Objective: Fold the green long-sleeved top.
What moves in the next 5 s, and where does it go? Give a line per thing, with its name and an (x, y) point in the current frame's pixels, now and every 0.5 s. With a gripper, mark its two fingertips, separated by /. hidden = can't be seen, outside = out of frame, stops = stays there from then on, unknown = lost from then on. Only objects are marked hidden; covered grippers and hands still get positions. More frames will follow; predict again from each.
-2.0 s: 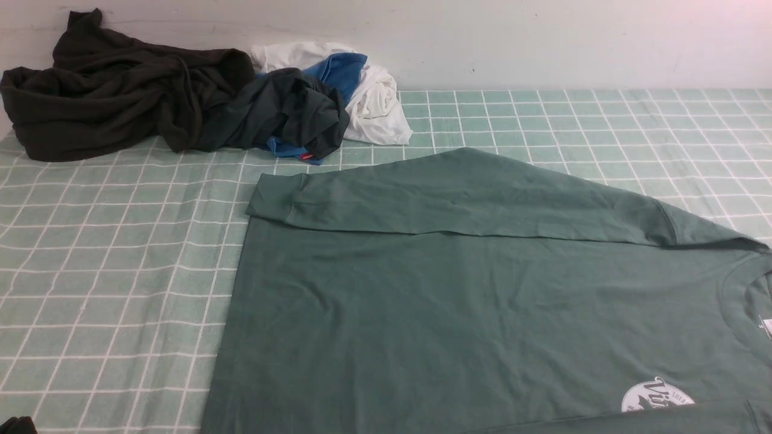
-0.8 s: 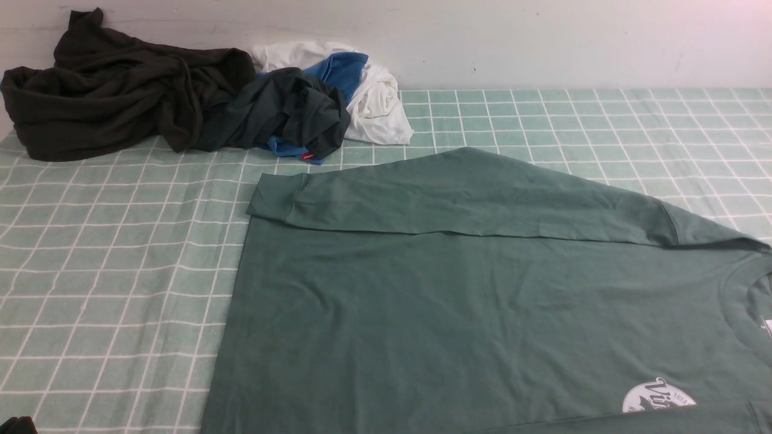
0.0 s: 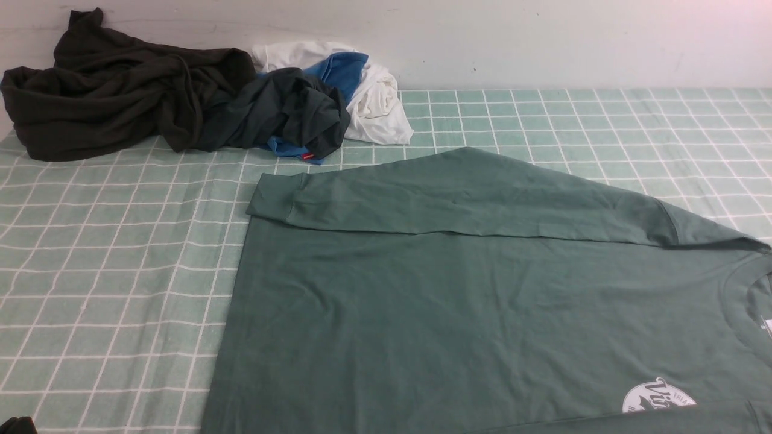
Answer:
robot's left gripper: (26, 433)/(26, 433) (60, 432)/(61, 432) (79, 418)/(79, 418) (74, 385)/(74, 385) (114, 405)/(122, 412) outside outside (280, 352)/(281, 353) (316, 245)/(317, 246) (321, 257)/(322, 258) (321, 257)/(322, 259)
robot's right gripper: outside outside outside outside outside outside (724, 417)/(724, 417) (726, 410)/(733, 407) (726, 399)/outside (738, 411)/outside (750, 404)/(758, 404)

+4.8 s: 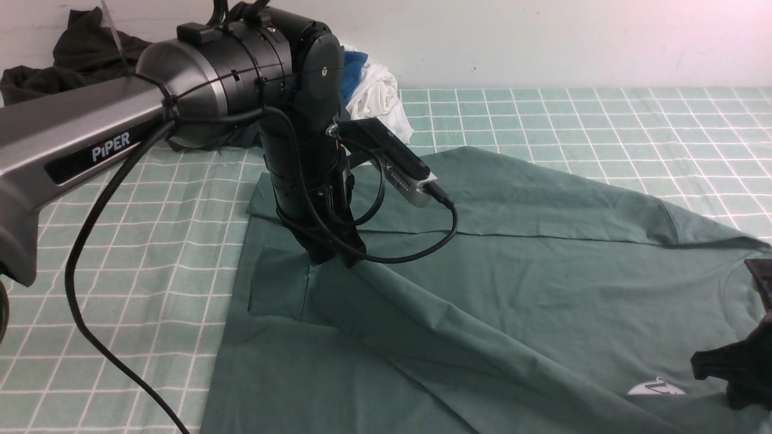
robot's left gripper: (321, 257)/(322, 259) (321, 257)/(323, 258) (327, 237)/(339, 252) (236, 175)/(282, 191) (252, 202)/(281, 205) (266, 189)/(268, 189) (268, 150)/(271, 150) (232, 339)/(240, 341) (230, 416)/outside outside outside
robot's right gripper: (739, 401)/outside (765, 401)/(766, 401) outside (758, 299)/outside (735, 297)/outside (735, 296)/outside (733, 296)/outside (710, 317)/(751, 313) (685, 401)/(721, 375) (697, 412)/(732, 384) (699, 412)/(733, 382)

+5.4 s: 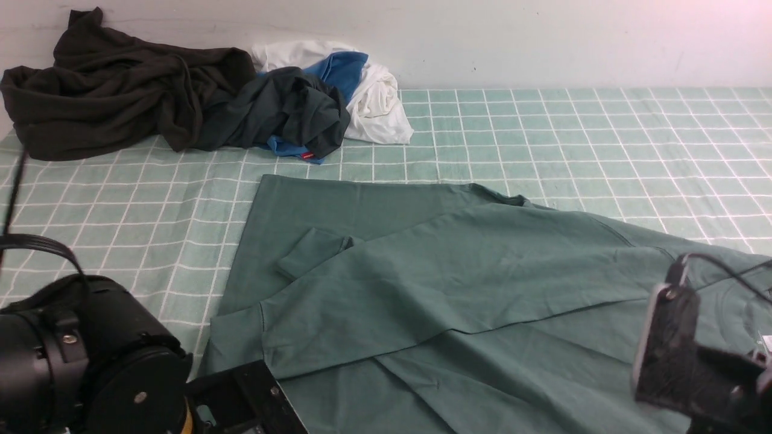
green long-sleeved top: (485, 323) (485, 323) (470, 310) (470, 281) (479, 251) (479, 251) (479, 251) (479, 251) (479, 251) (500, 240) (473, 241)
robot's left gripper: outside outside outside (230, 175)/(231, 176) (254, 164)/(262, 171) (252, 134)/(280, 149) (266, 138)/(266, 138) (247, 287)/(247, 287) (249, 304)/(249, 304) (237, 263)/(237, 263) (134, 155)/(134, 155)
robot's right gripper: outside outside outside (606, 199)/(607, 197) (567, 183)/(577, 172) (504, 211)/(531, 200) (596, 159)/(629, 149) (762, 232)/outside (750, 293)/outside outside (560, 78)/(563, 77)

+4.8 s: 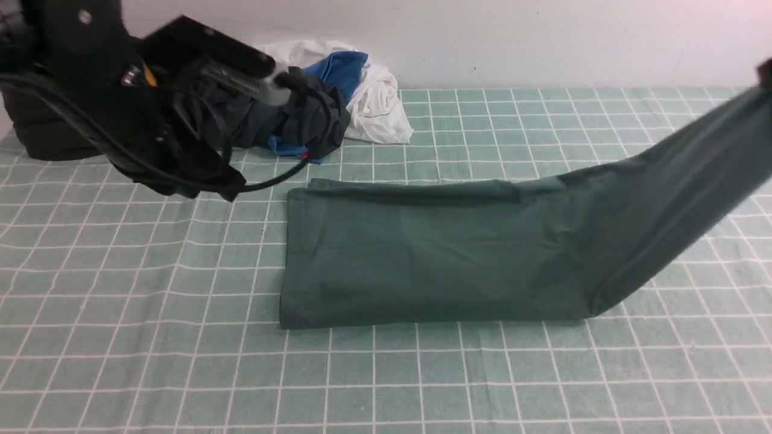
green long-sleeved top: (511, 234) (429, 249) (422, 253) stops
robot's left gripper: (190, 182)/(190, 182) (67, 215)/(67, 215) outside outside outside outside outside outside outside outside outside
robot's right gripper: (768, 83)/outside (360, 163)/(364, 161) (318, 227)/(356, 198) (439, 148)/(441, 147) (643, 206)/(643, 206) (762, 231)/(762, 231) outside outside stops

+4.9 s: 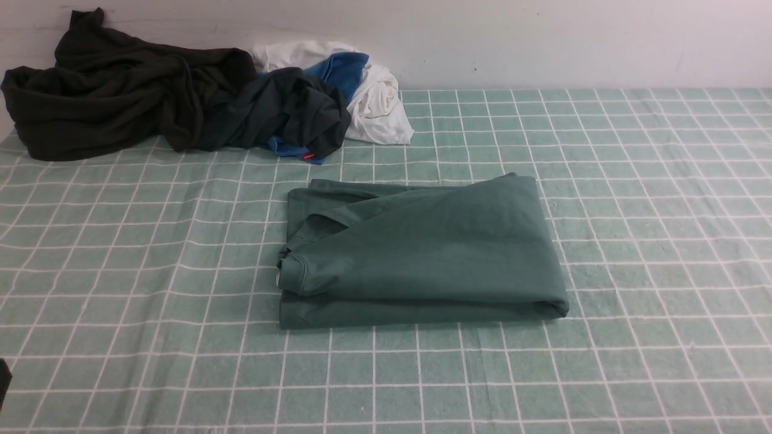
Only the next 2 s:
robot's left gripper: (4, 370)/(4, 370) (16, 431)/(16, 431) stops

